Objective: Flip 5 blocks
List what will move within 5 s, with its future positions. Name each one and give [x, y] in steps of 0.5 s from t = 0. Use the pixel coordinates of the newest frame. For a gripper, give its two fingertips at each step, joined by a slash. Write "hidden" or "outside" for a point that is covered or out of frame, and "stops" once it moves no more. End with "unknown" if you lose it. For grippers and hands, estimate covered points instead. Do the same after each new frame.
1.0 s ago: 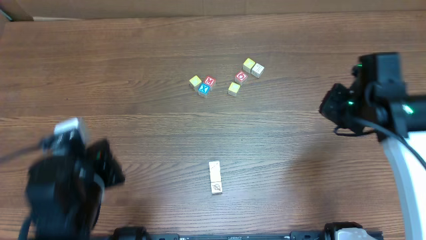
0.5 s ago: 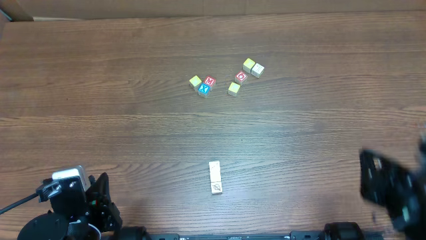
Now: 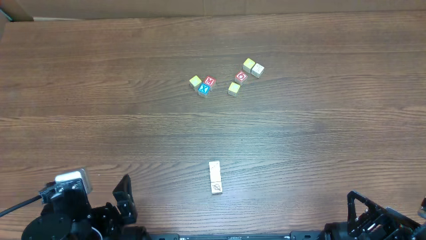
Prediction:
robot's left gripper: [73, 183]/[118, 173] [76, 191]/[120, 181] stops
robot's right gripper: [342, 183]/[390, 207] [342, 183]/[390, 207] [342, 183]/[390, 207] [342, 183]/[390, 207] [351, 158]/[404, 169] [315, 128]/[365, 121] [297, 137]/[337, 126] [310, 134]/[349, 133] stops

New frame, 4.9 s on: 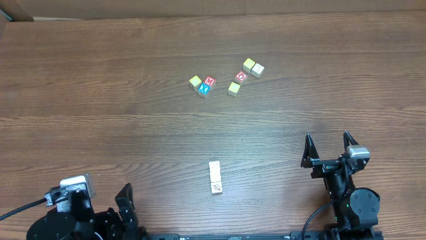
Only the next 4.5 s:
robot's left gripper: [75, 191]/[120, 181] [79, 166]/[125, 167] [119, 132]/[155, 135] [124, 139]/[159, 141] stops

